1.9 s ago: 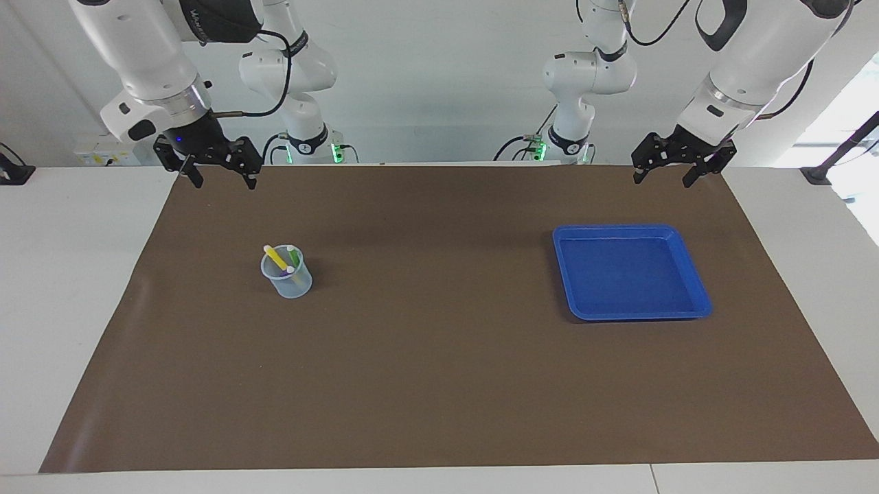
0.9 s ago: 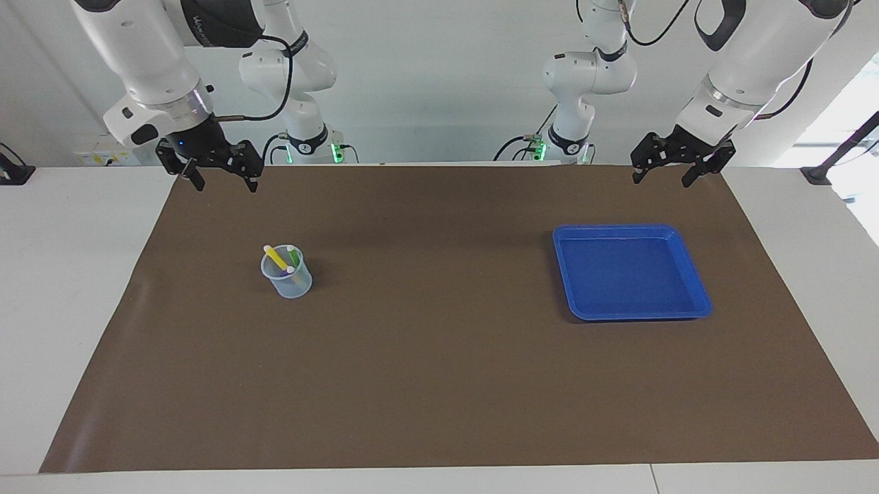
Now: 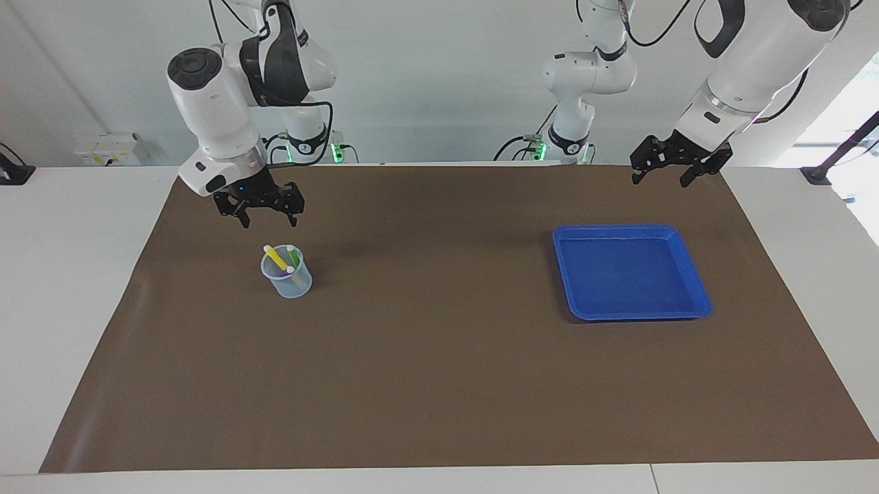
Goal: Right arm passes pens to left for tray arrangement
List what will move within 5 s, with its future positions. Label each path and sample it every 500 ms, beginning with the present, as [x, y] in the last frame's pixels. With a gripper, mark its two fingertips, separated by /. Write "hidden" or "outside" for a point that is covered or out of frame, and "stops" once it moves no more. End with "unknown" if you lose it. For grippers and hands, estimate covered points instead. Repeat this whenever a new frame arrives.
green pen: [295, 265] [295, 265] [295, 265] [295, 265] [295, 265] [285, 247] [299, 227] [359, 212] [432, 199] [488, 185] [511, 173]
robot's left gripper: [639, 180]/[683, 182] [618, 199]/[657, 200] [603, 240]/[632, 233] [618, 269]/[622, 246] [619, 270]/[622, 247] [619, 270]/[622, 247] [617, 270]/[620, 247] [599, 255]/[600, 233] [554, 207]/[558, 194] [540, 180]/[542, 169] [531, 177]/[534, 156]
robot's right gripper: [249, 225]/[293, 224] [260, 237]/[301, 235] [274, 244]/[311, 241] [278, 250]/[311, 247] [291, 252]/[299, 251] [279, 239]/[288, 238] [272, 205]/[281, 205] [350, 200]/[356, 200] [427, 176]/[432, 177] [474, 167]/[479, 169] [496, 154]/[500, 156]

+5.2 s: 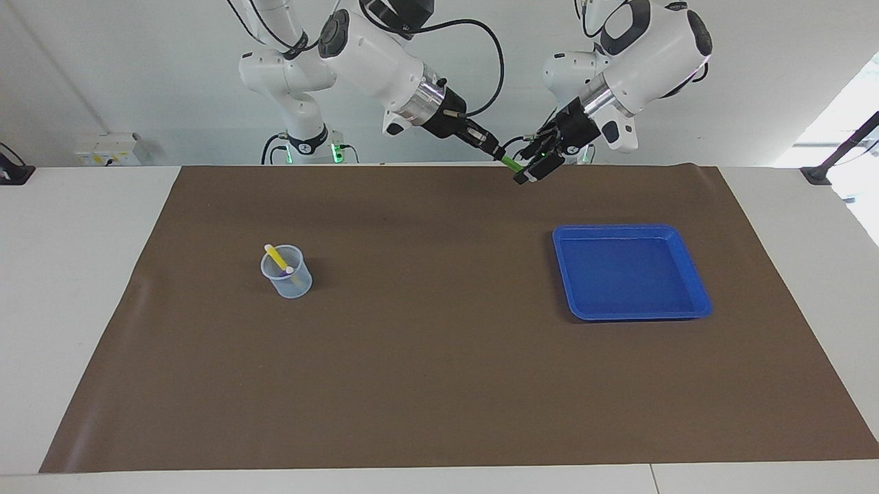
green pen: [516, 167] [519, 163] [519, 163] [520, 164] [521, 166] [521, 168] [524, 168] [544, 175] [591, 200] [603, 228] [610, 258]
robot's left gripper: [519, 180]/[524, 157] [526, 179]/[526, 155] [531, 176]/[530, 154] [529, 177]/[526, 159] [526, 174]/[525, 166] [527, 174]/[526, 168] [529, 174]/[528, 169] [558, 183]/[556, 179] [597, 212]/[599, 209] [611, 248]/[617, 248] [611, 276]/[618, 276]
robot's right gripper: [498, 152]/[503, 155] [502, 149]/[507, 152] [502, 149]/[507, 152] [502, 149]/[507, 152] [502, 150]/[507, 153] [503, 149]/[508, 151] [490, 145]/[512, 156] [453, 166]/[483, 176] [358, 205]/[397, 212] [280, 239]/[322, 240] [275, 263]/[309, 261]

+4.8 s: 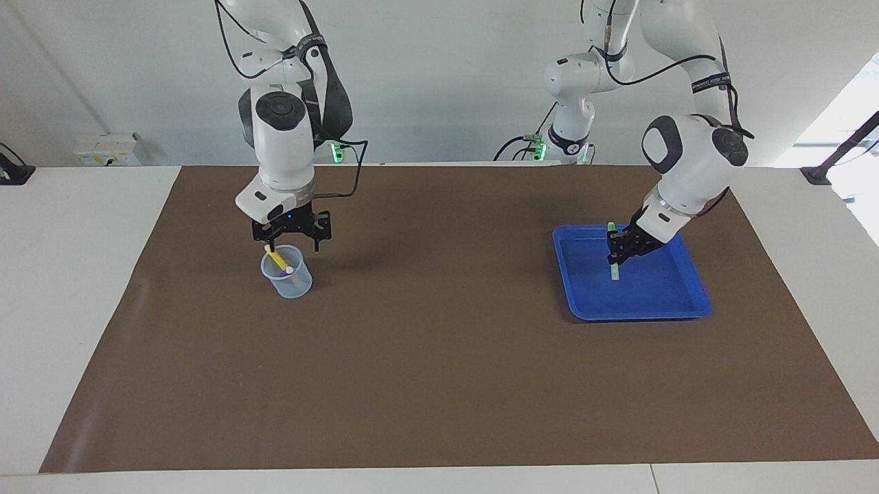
green pen: [613, 251] [608, 266] [605, 273] stops
purple pen: [290, 276] [290, 276] [290, 276] [288, 276] [284, 275] [273, 253] [313, 232] [403, 216] [483, 198] [517, 186] [526, 178]
robot's left gripper: [612, 267]/[619, 267] [607, 280]/[613, 280] [603, 282]/[609, 283] [591, 278]/[622, 281] [592, 277]/[623, 279] [601, 258]/[633, 256] [597, 226]/[620, 217] [592, 204]/[597, 183] [583, 177]/[574, 153] [552, 161]/[538, 138] [547, 180]/[529, 157]
robot's right gripper: [274, 254]/[314, 253] [274, 267]/[302, 265] [274, 272]/[297, 271] [283, 274]/[290, 274] [273, 272]/[281, 272] [252, 243]/[260, 244] [291, 228]/[299, 228] [384, 205]/[389, 207] [455, 192]/[458, 196] [489, 180]/[492, 184] [500, 171]/[504, 175]

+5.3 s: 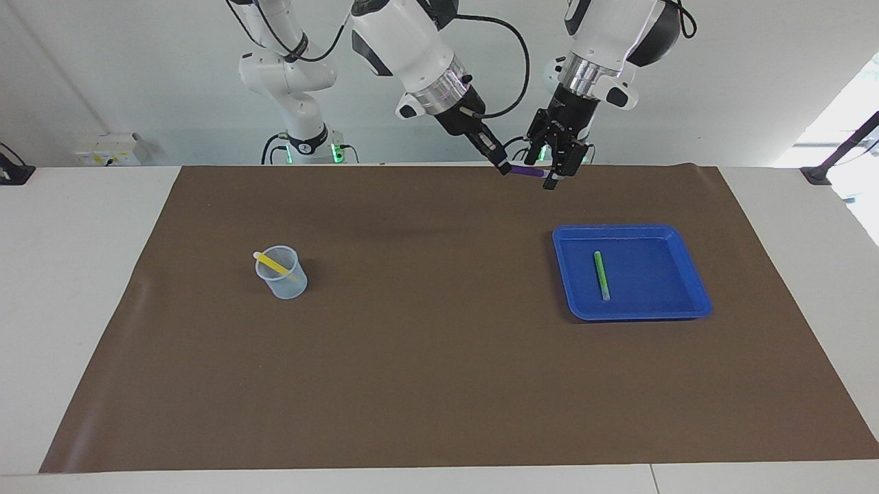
purple pen: [532, 172] [532, 172] [532, 172] [532, 173] [535, 174] [573, 188] [615, 230] [633, 261] [635, 268] [634, 272] [627, 274]
robot's left gripper: [549, 187]/[530, 164] [546, 188]/[530, 169] [540, 184]/[533, 176] [538, 182]/[534, 177] [544, 184]/[540, 179] [599, 208]/[596, 203] [627, 250]/[628, 246] [635, 274]/[639, 271] [637, 280]/[642, 279] [635, 281]/[643, 280] [627, 278]/[658, 274]
robot's right gripper: [504, 167]/[508, 171] [505, 167]/[509, 170] [505, 167]/[509, 170] [505, 167]/[509, 170] [480, 170]/[498, 186] [391, 200]/[425, 214] [305, 229]/[345, 233] [241, 251]/[279, 251] [242, 256]/[272, 259] [249, 257]/[275, 260] [253, 255]/[276, 258]

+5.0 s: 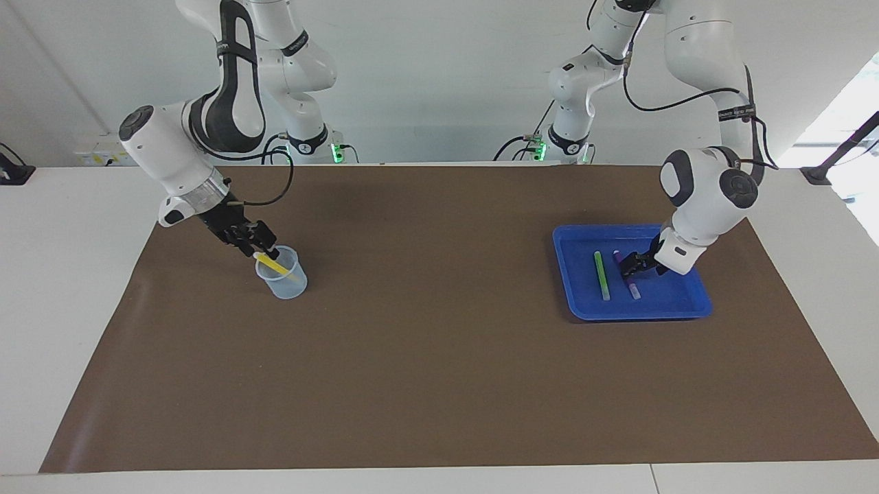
yellow pen: [276, 266] [276, 267] [274, 269] [275, 271] [277, 273] [280, 274] [282, 273] [284, 264] [299, 230] [423, 203] [469, 183]
robot's left gripper: [627, 278]/[659, 273] [629, 252]/[663, 244] [599, 200]/[623, 185] [564, 181]/[580, 162] [563, 179]/[577, 159] [563, 181]/[576, 161] [564, 182]/[577, 162] [566, 207]/[575, 187] [566, 206]/[574, 186] [566, 194]/[562, 169] [547, 158]/[530, 133]
robot's right gripper: [253, 255]/[276, 257] [264, 258]/[271, 259] [263, 258]/[271, 259] [256, 254]/[276, 258] [253, 263]/[272, 268] [258, 268]/[271, 272] [263, 269]/[268, 271] [260, 242]/[265, 242] [302, 211]/[308, 212] [405, 192]/[409, 194] [468, 161]/[471, 164]

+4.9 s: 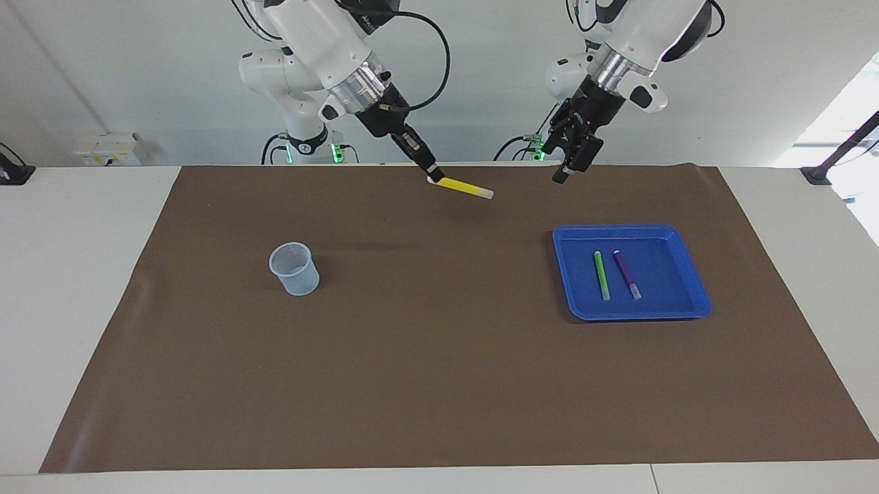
yellow pen: [460, 187] [503, 169] [513, 163] [521, 156] [521, 156] [521, 156] [521, 155] [536, 160] [585, 177] [628, 197] [641, 209]
robot's left gripper: [550, 165]/[535, 139] [538, 152]/[516, 128] [540, 164]/[516, 141] [536, 173]/[513, 149] [529, 171]/[515, 157] [525, 168]/[517, 159] [522, 163]/[518, 159] [527, 164]/[523, 159] [582, 185]/[580, 180] [633, 209]/[635, 205] [650, 246]/[655, 245]
robot's right gripper: [459, 164]/[462, 167] [478, 157]/[481, 160] [490, 151]/[494, 154] [496, 147]/[499, 150] [496, 146]/[499, 149] [496, 146]/[500, 149] [496, 147]/[500, 150] [456, 164]/[478, 176] [347, 212]/[382, 220] [252, 234]/[295, 238] [198, 211]/[247, 214]

